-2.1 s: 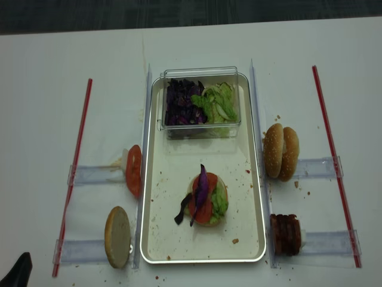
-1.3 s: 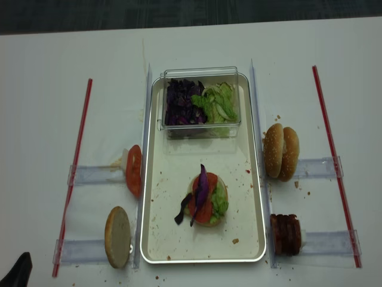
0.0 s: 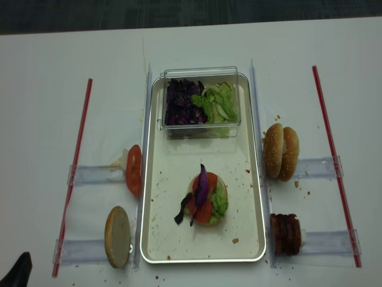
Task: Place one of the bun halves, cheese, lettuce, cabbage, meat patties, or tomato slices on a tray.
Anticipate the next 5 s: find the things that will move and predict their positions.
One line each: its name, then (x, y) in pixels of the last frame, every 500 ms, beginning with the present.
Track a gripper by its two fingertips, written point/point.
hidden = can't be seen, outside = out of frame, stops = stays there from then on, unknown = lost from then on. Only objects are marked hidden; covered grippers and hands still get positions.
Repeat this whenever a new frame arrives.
right gripper: outside outside (356, 253)/(380, 256) (344, 218)/(378, 220) (324, 148)/(371, 146) (307, 142)/(353, 139) (287, 138)/(332, 134) (254, 146)/(297, 139) (252, 154)/(291, 146) (258, 155)/(287, 149) (264, 156)/(284, 152)

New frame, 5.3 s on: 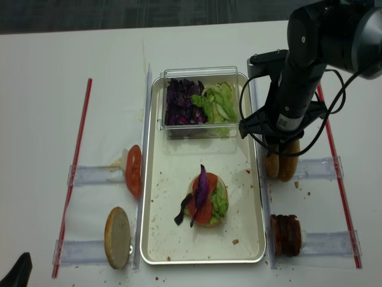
sesame top bun half: (273, 151) (268, 148) (262, 146) (243, 152) (215, 162) (195, 169) (200, 164) (203, 186) (204, 192) (205, 193) (207, 194)
right gripper: (269, 156)/(282, 154) (264, 154)/(277, 151) (259, 152)/(273, 148) (242, 157)/(255, 153) (216, 166)/(230, 164) (197, 172)/(210, 170) (203, 165)/(217, 165) (207, 188)/(220, 188) (207, 193)/(222, 193) (209, 194)/(227, 195) (211, 196)/(231, 198)

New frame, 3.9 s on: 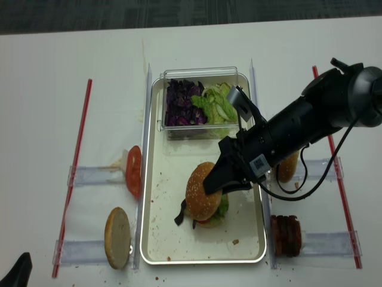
right gripper: (207, 193)/(221, 193) (209, 194)/(226, 195) (210, 195)/(231, 198) (211, 194)/(234, 196) (212, 188)/(237, 190) (212, 183)/(239, 184) (235, 164)/(258, 166) (262, 144)/(279, 148) (291, 137)/(303, 141) (330, 141)/(343, 139) (347, 199)/(361, 204)

